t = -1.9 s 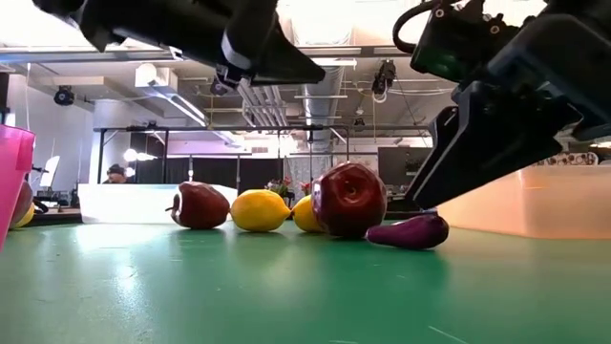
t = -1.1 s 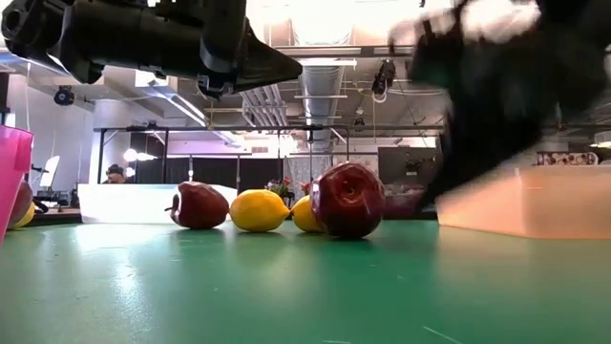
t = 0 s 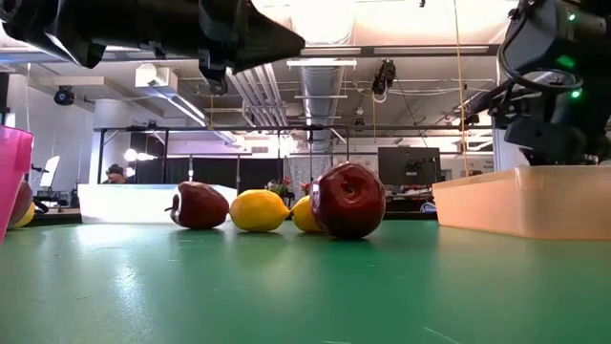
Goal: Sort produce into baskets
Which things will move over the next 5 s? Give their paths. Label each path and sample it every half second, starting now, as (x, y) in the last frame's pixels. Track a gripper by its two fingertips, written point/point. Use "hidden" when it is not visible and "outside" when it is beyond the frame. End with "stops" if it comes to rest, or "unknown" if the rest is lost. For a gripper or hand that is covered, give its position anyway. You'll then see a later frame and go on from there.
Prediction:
yellow lemon: (260, 210) (260, 210) (260, 210) (259, 207) (249, 188) (205, 143) (166, 168) (144, 177) stops
robot's left gripper: (302, 48)/(305, 44) (262, 89)/(265, 85) (275, 161)/(274, 158) (264, 219)/(260, 229) (264, 186)/(264, 190) (194, 157)/(206, 159) (155, 174)/(169, 176) (134, 185)/(150, 189) (132, 188)/(148, 193) (127, 193)/(146, 201) (133, 176)/(152, 184)
robot's right gripper: (535, 209)/(539, 208) (489, 147)/(497, 147) (475, 118)/(482, 124) (477, 118)/(484, 125) (477, 118)/(484, 125) stops

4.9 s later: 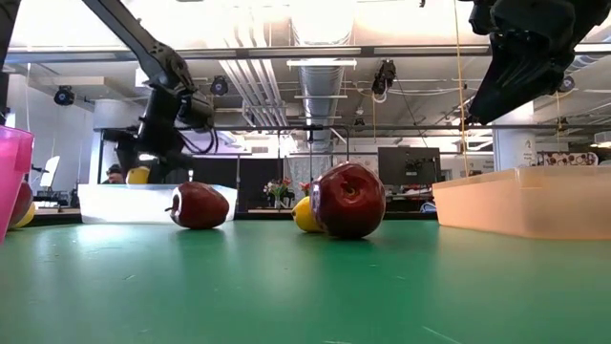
yellow lemon: (140, 180) (139, 174) (141, 190) (139, 206) (138, 212) stops
yellow lemon: (316, 213) (316, 213) (316, 213) (316, 213) (316, 213) (317, 212) (309, 199) (284, 169) (259, 139) (190, 170) (151, 170)
round dark red apple: (348, 200) (348, 200) (348, 200) (348, 200) (348, 200) (349, 200) (353, 200) (360, 200) (367, 200) stops
robot's left gripper: (129, 184)/(147, 192) (128, 180)/(146, 186) (130, 196)/(147, 204) (127, 168)/(149, 179) (251, 120)/(265, 118) (302, 176)/(315, 181) (319, 217)/(330, 225) (338, 228)/(347, 234) (280, 142)/(290, 147) (181, 183)/(195, 188) (147, 181)/(161, 187)
robot's right gripper: (473, 115)/(480, 123) (473, 115)/(480, 123) (471, 113)/(478, 121) (470, 112)/(478, 121) (468, 111)/(476, 120) (459, 103)/(468, 115) (459, 103)/(469, 115) (459, 103)/(468, 115) (458, 102)/(468, 115) (451, 94)/(461, 110) (444, 87)/(454, 104)

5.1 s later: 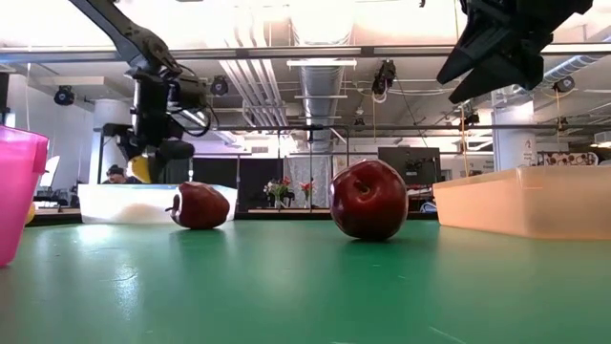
yellow lemon: (145, 168) (153, 170) (150, 185) hidden hidden hidden hidden hidden hidden hidden hidden
robot's left gripper: (138, 176)/(152, 182) (146, 181)/(161, 183) (141, 194)/(152, 201) (131, 191)/(144, 203) (148, 163)/(164, 174) (256, 104)/(273, 92) (245, 65)/(254, 40) (259, 74)/(263, 46) (281, 92)/(298, 89) (287, 113)/(304, 104) (317, 140)/(336, 121)
robot's right gripper: (440, 84)/(450, 101) (437, 83)/(444, 97) (462, 94)/(455, 107) (447, 91)/(444, 96) (444, 131)/(456, 128) (467, 175)/(493, 170) (470, 208)/(506, 200) (468, 218)/(504, 209) (442, 207)/(453, 205) (439, 181)/(439, 181) (471, 201)/(468, 194)

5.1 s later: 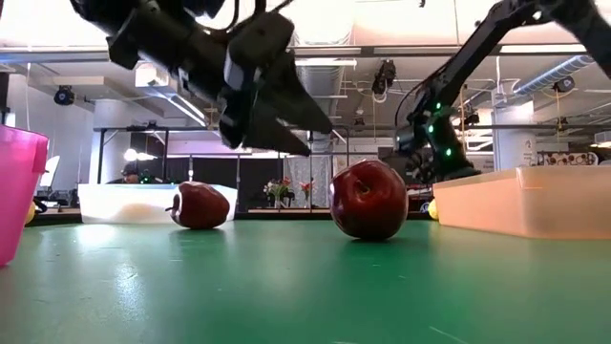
yellow lemon: (441, 208) (399, 208) (357, 208) (339, 208) (338, 208) hidden hidden hidden (313, 174) (217, 147) (159, 178)
robot's left gripper: (311, 152)/(331, 132) (304, 158)/(324, 148) (304, 147)/(320, 145) (320, 170)/(340, 167) (339, 197)/(357, 206) (336, 210)/(346, 222) (339, 206)/(354, 215) (338, 205)/(349, 212) (330, 162)/(337, 165) (210, 140)/(216, 145) (159, 182)/(169, 186)
robot's right gripper: (473, 209)/(470, 202) (426, 216)/(425, 212) (359, 209)/(359, 211) (398, 147)/(398, 149) (447, 79)/(445, 85) (478, 121)/(477, 126) (467, 117)/(466, 122) (466, 116)/(464, 121) (463, 114)/(462, 120) stops

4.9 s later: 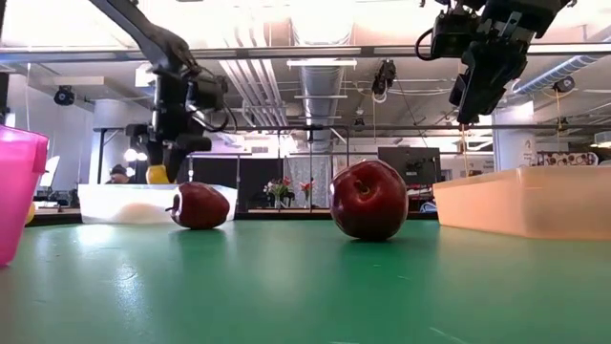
robot's left gripper: (159, 177)/(170, 180) (156, 194)/(168, 199) (157, 160)/(172, 165) (128, 120)/(137, 126) (24, 156)/(31, 171) (20, 178)/(24, 193) (6, 190)/(2, 205) (12, 195)/(3, 205) (4, 197)/outside (3, 203)/outside outside
robot's right gripper: (462, 114)/(460, 119) (491, 122)/(484, 129) (481, 92)/(469, 103) (470, 49)/(457, 64) (482, 44)/(466, 60) (466, 50)/(452, 65) (466, 62)/(453, 77) (472, 65)/(458, 80) (471, 65)/(459, 81) (477, 69)/(465, 84) (475, 67)/(465, 83)

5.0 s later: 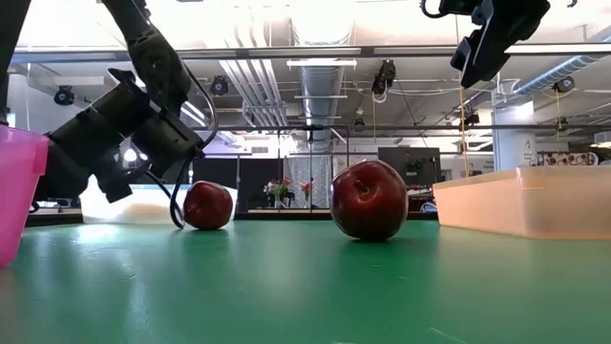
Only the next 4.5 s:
yellow lemon: hidden hidden hidden (199, 190) (189, 166) (167, 181) hidden hidden hidden hidden
tapered red apple: (208, 205) (208, 205) (247, 205) (296, 204) (269, 205) (256, 205) (258, 205) stops
robot's left gripper: outside outside (82, 208)/(75, 213) (212, 182)/(209, 185) (198, 153)/(201, 157) (169, 182)/(174, 185) (169, 186)/(176, 192) (223, 116)/(235, 108) outside outside
robot's right gripper: (475, 67)/(465, 83) (475, 67)/(465, 83) (474, 66)/(464, 82) (475, 67)/(466, 83) (488, 89)/(481, 103) (534, 143)/(527, 155) (557, 156)/(548, 167) outside outside outside

